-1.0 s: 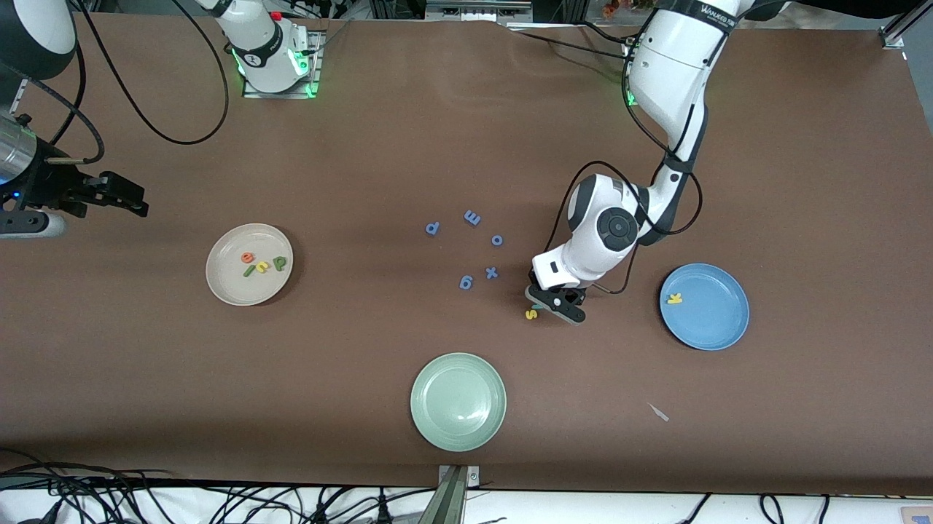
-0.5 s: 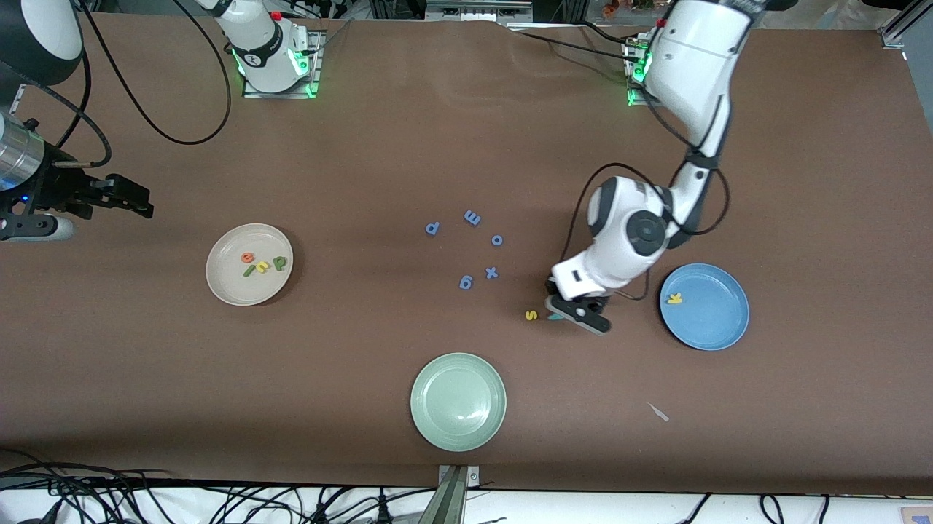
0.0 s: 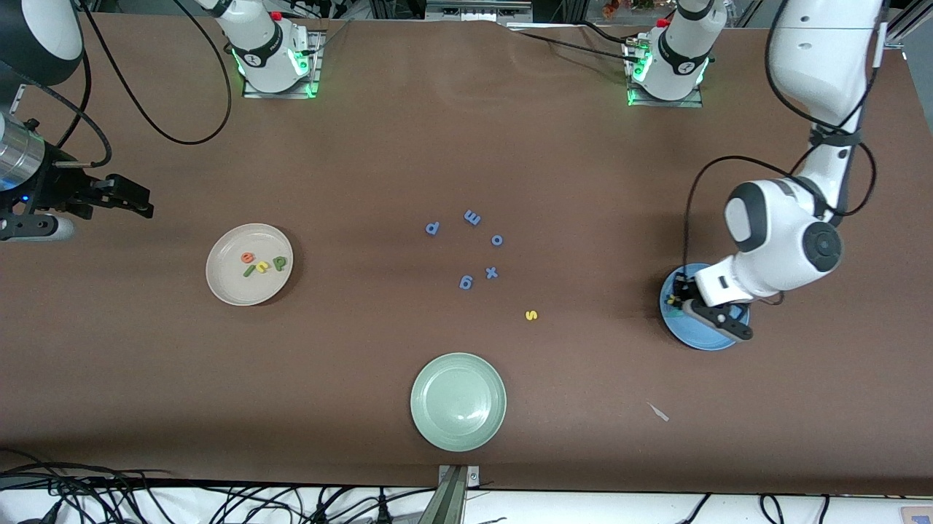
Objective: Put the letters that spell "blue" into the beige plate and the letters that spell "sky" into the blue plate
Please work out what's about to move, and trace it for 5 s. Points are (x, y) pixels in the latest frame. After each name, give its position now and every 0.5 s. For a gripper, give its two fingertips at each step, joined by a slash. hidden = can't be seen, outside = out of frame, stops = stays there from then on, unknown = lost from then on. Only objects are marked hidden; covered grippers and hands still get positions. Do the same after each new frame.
teal letter y: (672, 303) (681, 303) (689, 304) (695, 304) (695, 304) (695, 304) (695, 304) (695, 304) hidden hidden hidden
yellow letter s: (531, 314) (531, 314) (531, 314) (531, 314) hidden hidden hidden hidden hidden (639, 311) hidden
robot's left gripper: (676, 302)/(679, 304) (688, 292)/(708, 304) (579, 289)/(612, 301) (525, 311)/(558, 320) (516, 306)/(538, 314) (521, 310)/(543, 318) (521, 310)/(542, 318) (524, 312)/(537, 317) (528, 315)/(539, 319) (626, 311)/(637, 315) (698, 286)/(713, 293)

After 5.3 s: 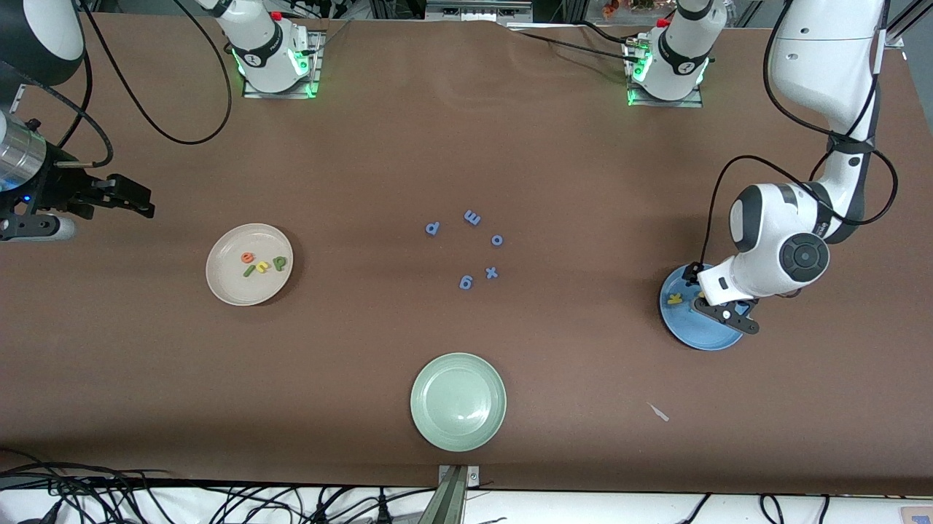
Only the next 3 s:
robot's left gripper: (690, 282)/(719, 295) (693, 257)/(731, 274) (716, 216)/(762, 240) (779, 162)/(838, 186) (775, 162)/(834, 182) (773, 166)/(833, 186) (768, 168)/(829, 188)

